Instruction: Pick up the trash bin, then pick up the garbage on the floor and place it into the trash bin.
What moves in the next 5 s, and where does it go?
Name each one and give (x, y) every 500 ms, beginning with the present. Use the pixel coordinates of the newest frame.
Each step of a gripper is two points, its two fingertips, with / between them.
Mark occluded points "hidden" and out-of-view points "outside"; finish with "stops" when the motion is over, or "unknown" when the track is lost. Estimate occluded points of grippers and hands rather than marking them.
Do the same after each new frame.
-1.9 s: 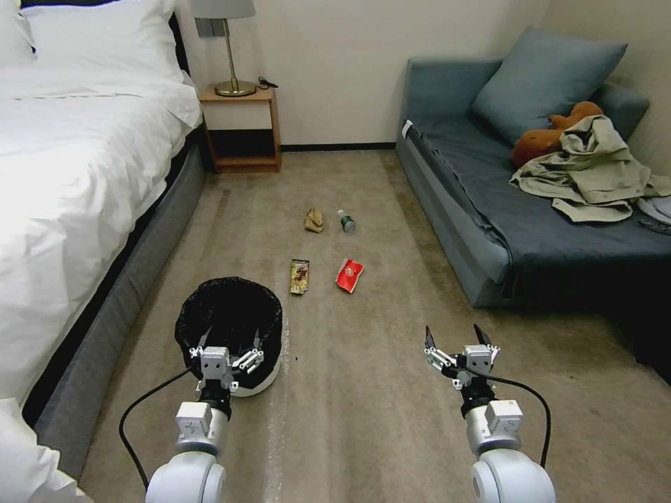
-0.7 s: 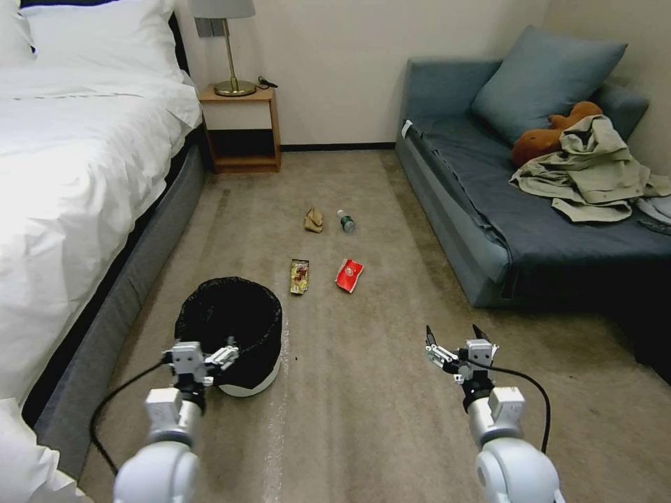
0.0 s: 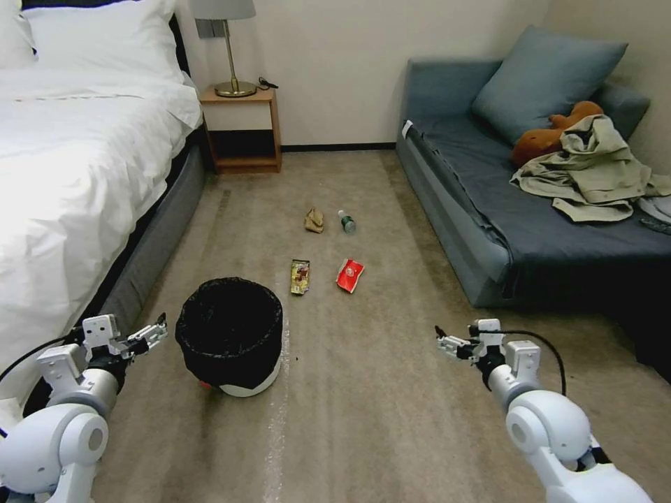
trash bin with black liner: (230, 335) (230, 335) (230, 335) (230, 335) (230, 335) (230, 335) (229, 336) (221, 336) (205, 330) (197, 336) (194, 341)
robot's left gripper: (114, 330)/(165, 318) (112, 330)/(163, 319) (120, 320)/(168, 310) (141, 316)/(183, 306) (167, 320)/(206, 311) (173, 327)/(207, 318) (184, 330)/(198, 326) (178, 322)/(180, 321) (157, 310)/(159, 310) (146, 323)/(148, 323) (145, 325)/(147, 325)
robot's right gripper: (479, 329)/(436, 331) (483, 329)/(440, 331) (479, 336)/(437, 337) (483, 341)/(441, 341) (488, 344)/(446, 342) (483, 342)/(441, 340) (477, 342)/(435, 340) (475, 343)/(433, 341) (467, 335)/(427, 336) (458, 331)/(418, 336) (460, 332)/(419, 337)

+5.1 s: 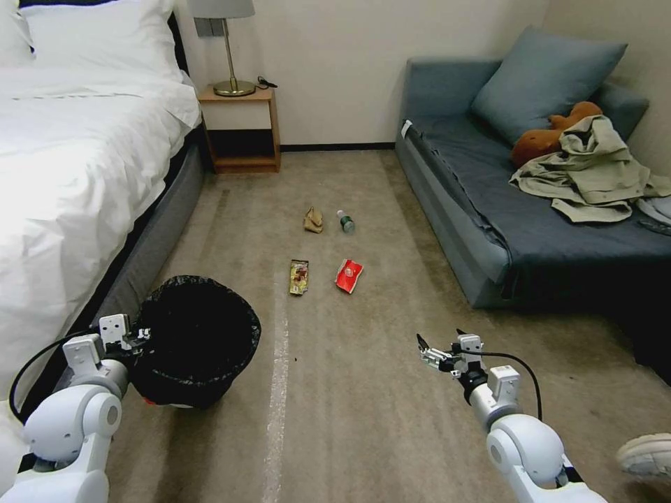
trash bin with black liner: (194, 342) (195, 342) (194, 339) (194, 337) (193, 335) (192, 336) (176, 337) (165, 347) (161, 354) (165, 360) (165, 367)
red and white snack bag: (349, 276) (350, 294) (352, 316) (353, 342) (355, 372) (356, 401) (356, 410) stops
yellow snack wrapper: (300, 277) (296, 295) (295, 316) (292, 342) (289, 372) (286, 400) (284, 409) stops
robot's left gripper: (145, 324)/(147, 324) (146, 324)/(149, 324) (146, 322)/(148, 321) (145, 320)/(148, 320) (144, 318)/(146, 317) (145, 319)/(147, 319) (127, 321)/(130, 320) (110, 331)/(113, 331) (105, 340)/(108, 340) (111, 345)/(114, 344) (112, 352)/(115, 351)
robot's right gripper: (460, 332)/(420, 337) (460, 334)/(420, 339) (458, 336)/(418, 341) (453, 338)/(414, 343) (450, 337)/(411, 343) (447, 338)/(408, 344) (427, 328)/(390, 337) (402, 332)/(369, 345) (390, 354)/(359, 369) (379, 378)/(350, 397) (358, 388)/(329, 409)

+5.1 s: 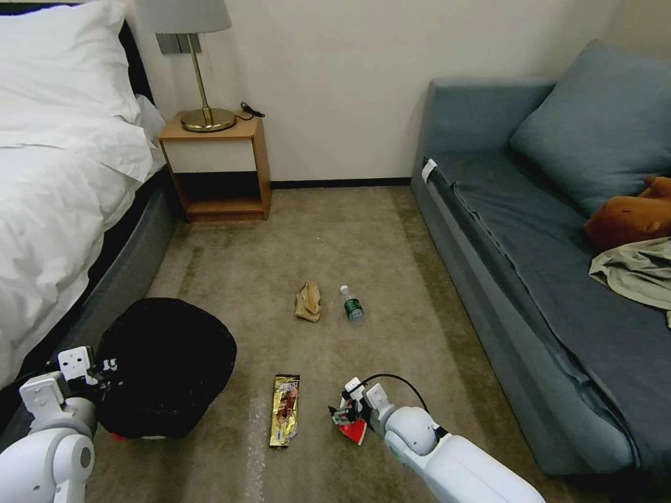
trash bin with black liner: (165, 368) (168, 366) (168, 365) (168, 365) (170, 365) (176, 366) (180, 366) (185, 366) (184, 367) (173, 371) (153, 374)
red and white snack bag: (356, 412) (357, 410) (358, 408) (358, 402) (351, 376) (332, 348) (276, 349) (221, 350) (179, 352) (174, 381) (173, 398)
robot's left gripper: (110, 354)/(113, 353) (111, 353)/(114, 352) (113, 352)/(116, 351) (113, 352)/(116, 351) (115, 352)/(117, 351) (124, 352)/(127, 351) (134, 350)/(136, 349) (138, 352)/(140, 351) (133, 356)/(136, 355) (115, 362)/(118, 361) (94, 365)/(96, 364)
robot's right gripper: (359, 386)/(331, 409) (365, 388)/(340, 411) (362, 393)/(350, 405) (355, 394)/(355, 394) (343, 368)/(343, 368) (331, 327)/(331, 327) (252, 304)/(252, 304) (178, 331)/(178, 331) (197, 333)/(185, 342) (213, 316)/(183, 342) (246, 307)/(213, 334)

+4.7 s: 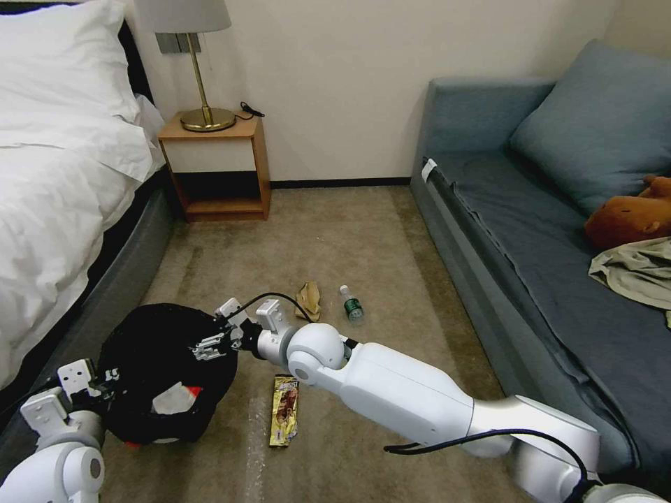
trash bin with black liner: (168, 373) (143, 374) (123, 372) (108, 370) (111, 365) (113, 364) (117, 361) stops
red and white snack bag: (177, 399) (170, 397) (156, 393) (146, 389) (149, 385) (152, 384) (157, 381) stops
yellow snack wrapper: (284, 411) (284, 411) (284, 411) (284, 411) (285, 410) (289, 409) (296, 405) (296, 405) (300, 402) (303, 400) (305, 398)
robot's left gripper: (111, 365)/(113, 364) (76, 367)/(79, 366) (42, 361)/(44, 360) (46, 367)/(48, 365) (46, 364)/(48, 362) (48, 362)/(51, 360) (54, 360)/(56, 358) (52, 359)/(54, 358) (56, 358)/(59, 356) stops
robot's right gripper: (221, 313)/(185, 342) (262, 312)/(232, 339) (279, 338)/(253, 366) (286, 368)/(264, 397) (291, 382)/(270, 413) (293, 386)/(273, 418) (304, 383)/(284, 414) (306, 386)/(287, 416) (309, 387)/(292, 413) (313, 384)/(297, 409) (312, 388)/(298, 408)

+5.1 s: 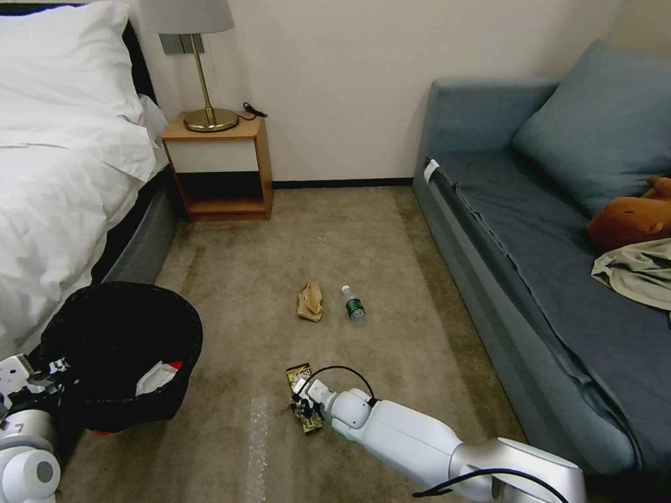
trash bin with black liner: (120, 357) (123, 356) (128, 355) (132, 355) (135, 356) (131, 357) (143, 356) (158, 354) (174, 350) (190, 345) (201, 341)
red and white snack bag: (158, 379) (162, 378) (165, 377) (168, 376) (170, 378) (166, 379) (175, 378) (188, 377) (202, 374) (215, 370) (224, 367)
yellow snack wrapper: (305, 398) (307, 395) (309, 392) (311, 389) (311, 389) (308, 377) (309, 346) (312, 312) (280, 303) (240, 301) (203, 303)
robot's left gripper: (58, 355)/(60, 354) (61, 353)/(63, 351) (67, 351)/(69, 350) (71, 351)/(74, 350) (75, 353)/(78, 352) (69, 355)/(72, 354) (80, 352)/(82, 351) (104, 350)/(106, 349) (126, 340)/(129, 339) (151, 331)/(153, 330) (155, 331)/(157, 331)
robot's right gripper: (311, 388)/(298, 407) (311, 389)/(302, 402) (310, 393)/(307, 397) (309, 389)/(308, 391) (308, 388)/(308, 388) (305, 376)/(305, 376) (309, 342)/(309, 342) (316, 308)/(316, 308) (262, 279)/(262, 279) (213, 284)/(212, 284) (215, 309)/(208, 312)

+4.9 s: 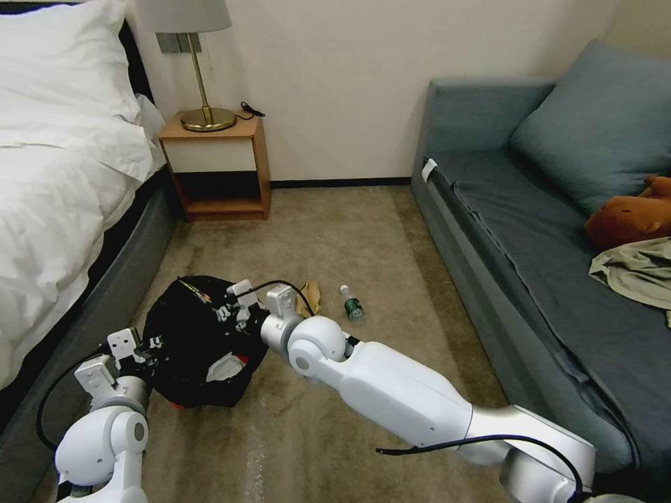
trash bin with black liner: (203, 342) (190, 341) (176, 340) (160, 338) (147, 337) (147, 338) (148, 338) (149, 336) (151, 336) (155, 339) (157, 341)
red and white snack bag: (226, 368) (215, 366) (204, 364) (191, 362) (179, 362) (179, 362) (181, 360) (182, 358) (183, 358) (187, 361) (190, 362)
yellow snack wrapper: (208, 299) (187, 319) (166, 340) (146, 355) (133, 354) (132, 355) (134, 354) (136, 351) (138, 352) (142, 355) (144, 357)
robot's left gripper: (156, 332)/(158, 331) (153, 332)/(155, 331) (133, 329)/(135, 328) (107, 330)/(109, 329) (91, 328)/(93, 327) (91, 331)/(93, 330) (96, 330)/(98, 329) (96, 326)/(98, 326) (98, 327)/(100, 326) (99, 331)/(101, 330) (103, 333)/(106, 332)
robot's right gripper: (212, 304)/(211, 305) (225, 306)/(201, 319) (298, 279)/(264, 293) (351, 284)/(319, 292) (350, 305)/(318, 312) (348, 307)/(316, 315) (351, 307)/(319, 316) (351, 308)/(320, 316) (351, 309)/(320, 318) (352, 312)/(321, 321) (350, 314)/(320, 324)

